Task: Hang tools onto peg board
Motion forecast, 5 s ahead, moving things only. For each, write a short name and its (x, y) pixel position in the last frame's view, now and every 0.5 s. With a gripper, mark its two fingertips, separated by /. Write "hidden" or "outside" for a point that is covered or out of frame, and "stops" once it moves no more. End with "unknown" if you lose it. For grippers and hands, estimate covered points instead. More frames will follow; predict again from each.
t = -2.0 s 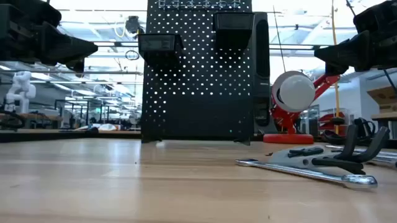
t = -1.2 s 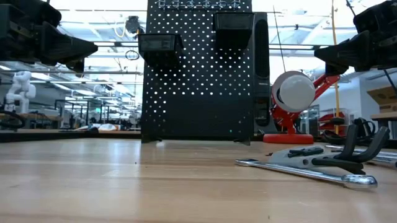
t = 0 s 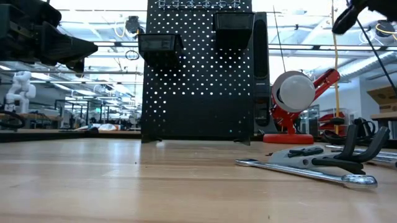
small silver wrench: (360, 151) (360, 151) (360, 151) (360, 151) (360, 151) (360, 151) (358, 151) (352, 152) stops
left gripper: (97, 48)/(95, 48) (97, 39)/(95, 39) (97, 29)/(95, 28) (98, 37)/(96, 36) (98, 39)/(96, 38) (98, 40)/(96, 39) stops
right gripper: (335, 32)/(341, 32) (321, 35)/(326, 35) (302, 45)/(308, 46) (326, 92)/(329, 89) (367, 116)/(362, 113) (366, 128)/(360, 127) (363, 150)/(356, 148) (346, 152)/(341, 149) (330, 141)/(324, 139) (345, 127)/(338, 126) (366, 137)/(355, 135)

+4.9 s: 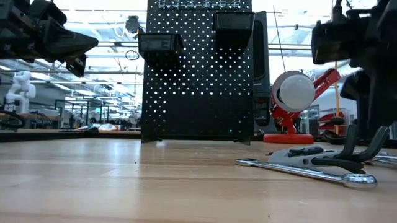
grey and black spring clamp: (326, 156) (326, 156) (326, 156) (320, 155) (301, 141) (272, 79) hidden (235, 2) hidden hidden hidden
small silver wrench: (351, 152) (351, 152) (351, 152) (348, 152) (343, 152) stops
right gripper: (372, 141)/(361, 139) (350, 126)/(337, 126) (362, 146)/(349, 144) (368, 150)/(352, 146) (342, 133)/(332, 129) (298, 64)/(292, 62) outside outside outside outside outside

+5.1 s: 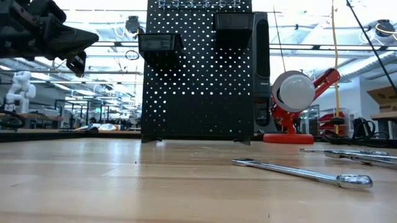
small silver wrench: (342, 152) (342, 152) (342, 152) (342, 152) (342, 152) (342, 152) (344, 152) (341, 152) (310, 141) (293, 149) (290, 151)
left gripper: (99, 38)/(96, 37) (99, 46)/(96, 45) (100, 51)/(97, 51) stops
right gripper: outside outside (336, 22)/(334, 22) (365, 88)/(357, 89) (361, 134)/(352, 134) (352, 146)/(346, 144) (352, 152)/(345, 151) (346, 152)/(341, 150) (311, 141)/(307, 139) (281, 105)/(278, 103) (288, 135)/(279, 131)

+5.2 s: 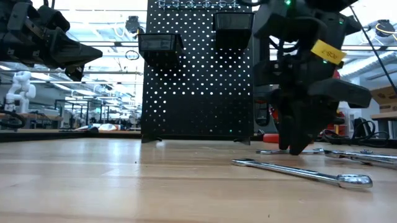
large silver wrench: (303, 173) (303, 173) (303, 173) (303, 173) (303, 173) (303, 173) (303, 173) (304, 173) (302, 170) (297, 165) (294, 163)
small silver wrench: (290, 151) (287, 152) (283, 151) stops
right gripper: (295, 154)/(283, 149) (286, 153)/(280, 150) (270, 139)/(266, 137) (266, 128)/(259, 127) (266, 133)/(259, 133) (263, 139)/(256, 137) (262, 140)/(251, 139) (267, 148)/(253, 147) (283, 165)/(269, 160) (284, 165)/(272, 159) (281, 165)/(274, 159)

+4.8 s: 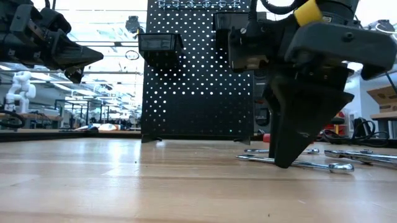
left gripper: (103, 56)/(100, 56) (104, 54)/(101, 53) (96, 8)/(93, 7) (96, 1)/(94, 1) (105, 3)/(103, 3) (102, 4)/(99, 4) (99, 12)/(97, 11) (103, 8)/(101, 7) (104, 2)/(102, 1) (94, 38)/(101, 31) (83, 79)/(99, 66)
right gripper: (282, 167)/(274, 159) (279, 161)/(275, 159) (280, 160)/(276, 158) (268, 132)/(264, 130) (266, 126)/(262, 124) (270, 146)/(263, 143) (268, 152)/(264, 150) (264, 152)/(261, 149) (269, 146)/(265, 143) (277, 140)/(272, 138) (286, 135)/(279, 133)

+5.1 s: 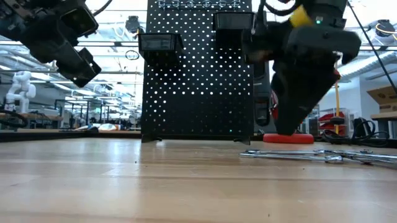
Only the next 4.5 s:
large silver wrench: (292, 157) (292, 157) (285, 156) (243, 162) (224, 162) (232, 162) (240, 161) stops
left gripper: (81, 85)/(99, 71) (95, 66)/(111, 46) (105, 51)/(118, 31) (117, 82)/(130, 63) (143, 111)/(142, 101) (168, 139)/(169, 134) (187, 156)/(190, 151) (189, 157)/(192, 152) stops
right gripper: (287, 134)/(280, 133) (332, 164)/(320, 159) (324, 164)/(315, 160) (279, 161)/(274, 159) (244, 151)/(239, 147) (237, 145)/(230, 142) (264, 153)/(252, 148) (308, 167)/(288, 159) (291, 166)/(277, 160) (289, 166)/(277, 161)

